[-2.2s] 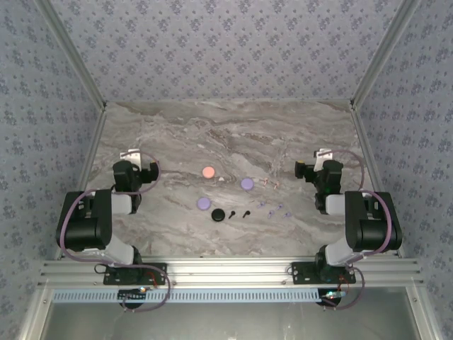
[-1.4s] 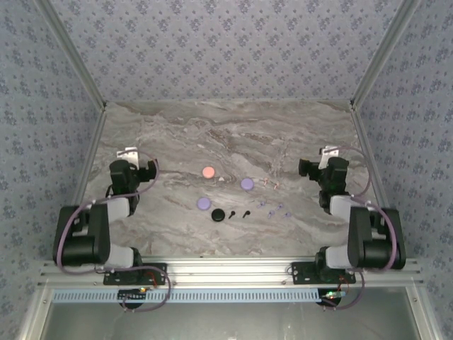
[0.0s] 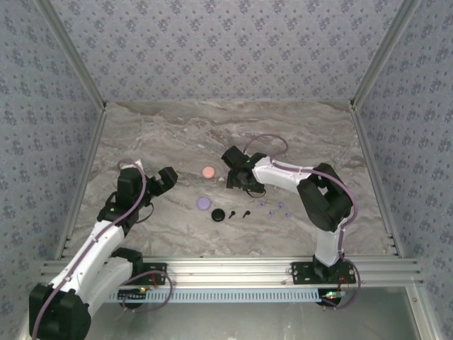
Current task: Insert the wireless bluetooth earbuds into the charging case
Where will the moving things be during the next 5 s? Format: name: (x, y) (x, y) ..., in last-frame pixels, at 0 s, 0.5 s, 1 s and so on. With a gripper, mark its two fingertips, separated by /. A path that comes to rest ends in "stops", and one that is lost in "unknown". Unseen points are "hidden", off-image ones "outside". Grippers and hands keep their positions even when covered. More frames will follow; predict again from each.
robot's left gripper: (154, 183)/(173, 172) (154, 182)/(173, 171) (154, 180)/(173, 169) (155, 180)/(173, 170) (155, 180)/(173, 169) (162, 168)/(181, 160) (187, 151)/(200, 149) (211, 159)/(220, 161) (221, 163)/(228, 164) (229, 168)/(233, 168) (230, 168)/(233, 168)
robot's right gripper: (235, 183)/(255, 186) (238, 185)/(254, 188) (239, 184)/(254, 187) (241, 182)/(257, 185) (241, 182)/(252, 184) (240, 174)/(252, 173) (234, 162)/(243, 151) (232, 171)/(236, 158) stops

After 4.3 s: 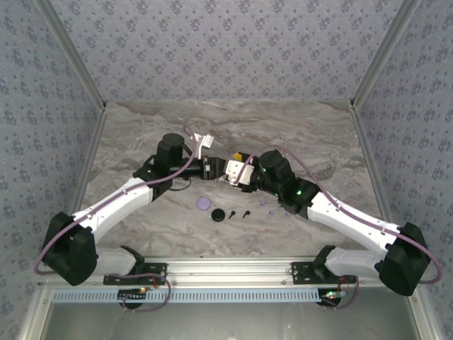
purple charging case: hidden hidden hidden (229, 159) (230, 160) (229, 161) (229, 160) (227, 164) (226, 168) (224, 172) (224, 173)
robot's left gripper: (227, 166)/(232, 167) (230, 168)/(233, 168) (230, 167)/(231, 168) (225, 161)/(226, 162) (225, 162)/(226, 164) (225, 163)/(226, 165) (224, 164)/(226, 167) (221, 171)/(222, 173) (222, 172)/(223, 175) (219, 176)/(220, 179) (217, 178)/(218, 181)
robot's right gripper: (230, 173)/(234, 159) (229, 173)/(234, 158) (229, 177)/(238, 152) (244, 181)/(260, 156) (236, 171)/(250, 153) (233, 160)/(244, 145) (235, 154)/(246, 140) (267, 163)/(284, 162) (270, 196)/(284, 202) (259, 198)/(269, 201) (257, 199)/(266, 202)

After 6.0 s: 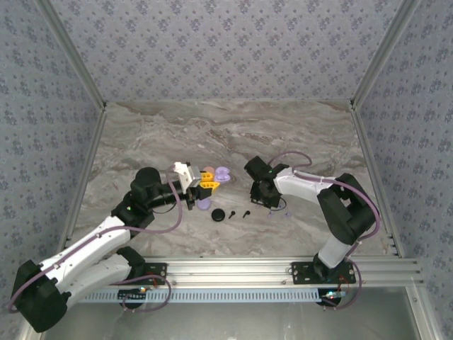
purple charging case: (222, 175) (222, 175) (228, 180) (234, 178) (234, 178) (234, 177) (234, 177) (234, 176) hidden (229, 159) (228, 146)
purple earbud: (260, 204) hidden hidden hidden hidden hidden hidden hidden hidden (231, 162) hidden
robot's left gripper: (217, 179)/(218, 182) (216, 179)/(218, 182) (224, 184)/(225, 186) (229, 183)/(230, 185) (229, 181)/(230, 183) (229, 180)/(230, 183) (229, 180)/(230, 182) (229, 180)/(230, 182) (229, 175)/(230, 178) (224, 165)/(226, 167) (226, 146)/(228, 148)
robot's right gripper: (258, 201)/(263, 203) (259, 192)/(264, 193) (257, 164)/(262, 164) (239, 167)/(243, 165) (232, 169)/(236, 166) (232, 171)/(236, 168) (231, 171)/(235, 168) (229, 172)/(235, 168) (229, 165)/(239, 158) (242, 148)/(254, 147) (230, 129)/(244, 129)

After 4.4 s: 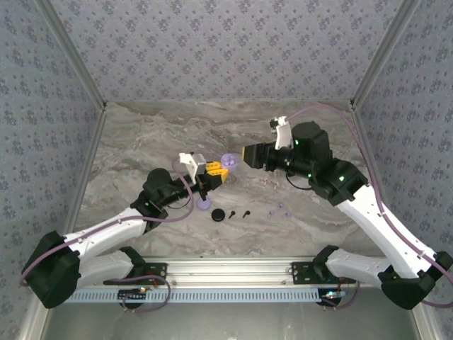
purple charging case: (229, 162) (228, 148) (228, 140) hidden (231, 141) (231, 137) (232, 130) (232, 130) (232, 130) stops
robot's left gripper: (225, 167)/(227, 170) (226, 148)/(227, 150) (226, 146)/(228, 148) (226, 147)/(228, 149) (227, 147)/(229, 149) (231, 142)/(233, 144) (230, 136)/(232, 138) (230, 135)/(232, 137) (230, 135)/(232, 137) (230, 136)/(232, 138) (231, 139)/(233, 141)
robot's right gripper: (243, 151)/(255, 149) (231, 130)/(246, 130) (223, 139)/(236, 137) (220, 142)/(232, 139) (223, 141)/(239, 137) (242, 130)/(256, 131) (237, 131)/(248, 133) (232, 131)/(241, 132) (233, 127)/(240, 128) (234, 129)/(239, 130) (235, 132)/(240, 132)

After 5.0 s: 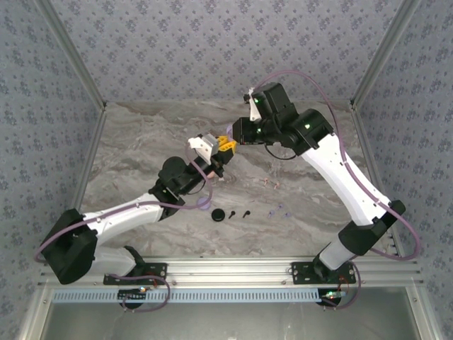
purple charging case: (234, 133) (233, 134) (231, 137) (231, 137) (231, 137) (231, 137) hidden (231, 137) (231, 137) (230, 139) (226, 145)
robot's left gripper: (231, 139)/(233, 141) (230, 140)/(232, 141) (229, 141)/(230, 143) (229, 143)/(230, 145) (229, 143)/(230, 145) (230, 143)/(231, 144) (230, 142)/(231, 144) (230, 142)/(231, 143) (230, 142)/(231, 143) (230, 141)/(231, 143) (221, 150)/(223, 152)
robot's right gripper: (235, 132)/(240, 132) (234, 134)/(238, 134) (232, 137)/(236, 135) (230, 139)/(235, 137) (226, 141)/(236, 137) (225, 141)/(236, 136) (224, 142)/(237, 135) (226, 141)/(240, 134) (224, 142)/(237, 136) (223, 142)/(236, 135) (278, 157)/(292, 159)

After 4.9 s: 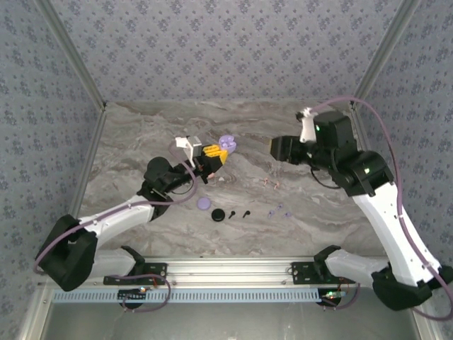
purple charging case: (227, 144) (219, 149) (218, 150) (217, 151) (217, 152) (218, 153) (225, 154) (229, 154) stops
purple earbud: (230, 145) (222, 149) (221, 151) (220, 152) (219, 152) (221, 154) (228, 155) hidden hidden hidden hidden
robot's left gripper: (224, 149)/(226, 151) (216, 154)/(217, 156) (215, 156)/(216, 157) (214, 157)/(215, 159) (214, 158)/(215, 159) (214, 158)/(215, 159) (223, 161)/(225, 163) (226, 158)/(228, 160) stops
robot's right gripper: (271, 145)/(286, 145) (272, 202)/(283, 207) (266, 207)/(275, 210) (268, 209)/(276, 212) (268, 211)/(275, 213) (269, 209)/(273, 210) (251, 154)/(257, 155) (237, 148)/(242, 148) (233, 147)/(239, 147) (233, 149)/(238, 149) (232, 147)/(245, 147)

